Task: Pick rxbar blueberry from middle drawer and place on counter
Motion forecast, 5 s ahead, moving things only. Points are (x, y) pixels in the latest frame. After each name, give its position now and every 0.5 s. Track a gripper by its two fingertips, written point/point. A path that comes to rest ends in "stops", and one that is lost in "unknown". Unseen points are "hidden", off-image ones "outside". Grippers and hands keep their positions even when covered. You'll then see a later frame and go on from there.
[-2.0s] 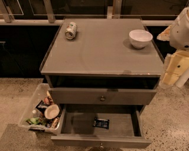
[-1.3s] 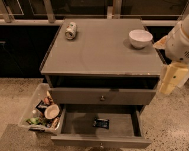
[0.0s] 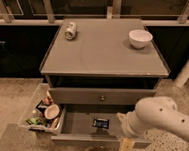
robot gripper with yellow fingers: (118, 114)/(122, 150) (118, 120)/(123, 150) (120, 124)/(125, 150) (109, 124)/(114, 150) (106, 123)/(109, 150) (107, 122)/(110, 150) (112, 124)/(114, 150) (108, 120)/(109, 150) (102, 115)/(104, 150) (96, 104)/(97, 138) (97, 105)/(98, 137)

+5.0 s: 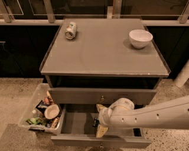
robot gripper with yellow fingers: (97, 105)/(98, 137) (99, 105)/(99, 136) (100, 106)/(100, 136) (100, 107)/(100, 137) (100, 108)/(100, 137) (101, 103)/(101, 131) (100, 104)/(100, 129) (99, 108)/(99, 124) (100, 106)/(100, 126) (100, 104)/(100, 128) (101, 104)/(101, 131)

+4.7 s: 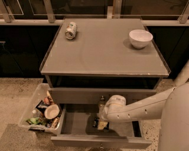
dark blue rxbar wrapper: (101, 124) (101, 124) (101, 124) (101, 124) (101, 124) (101, 124) (100, 126) (101, 124) (104, 126) (105, 131) (105, 126)
robot gripper with yellow fingers: (100, 103)/(100, 129) (101, 105)/(101, 132) (102, 107)/(102, 134) (103, 110)/(103, 135) (103, 112)/(103, 135) (103, 115)/(102, 134) (102, 121)/(102, 131) (104, 120)/(103, 129) (106, 122)/(105, 131) (108, 126)/(107, 136) (109, 120)/(108, 131)

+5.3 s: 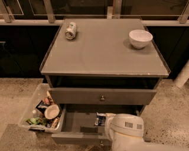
dark blue rxbar wrapper: (106, 120) (106, 119) (107, 112) (108, 100) (109, 85) (110, 70) (112, 55) (113, 51) (114, 47) (112, 49) (109, 54)
robot gripper with yellow fingers: (110, 114)/(109, 125) (110, 113)/(109, 123) (111, 106)/(110, 117) (112, 93)/(111, 105) (113, 79)/(112, 91) (114, 64)/(112, 76) (115, 50)/(113, 60) (116, 46)/(114, 57) (117, 43)/(114, 53) (115, 44)/(113, 55) (114, 50)/(112, 60)

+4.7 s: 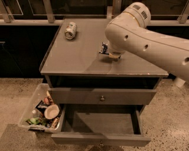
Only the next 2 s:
dark blue rxbar wrapper: (111, 50) (109, 56) (108, 58) (108, 58) (108, 59)
robot gripper with yellow fingers: (115, 47)/(113, 57) (114, 52)/(112, 62) (113, 53)/(112, 63) (113, 53)/(112, 64) (114, 50)/(112, 66)

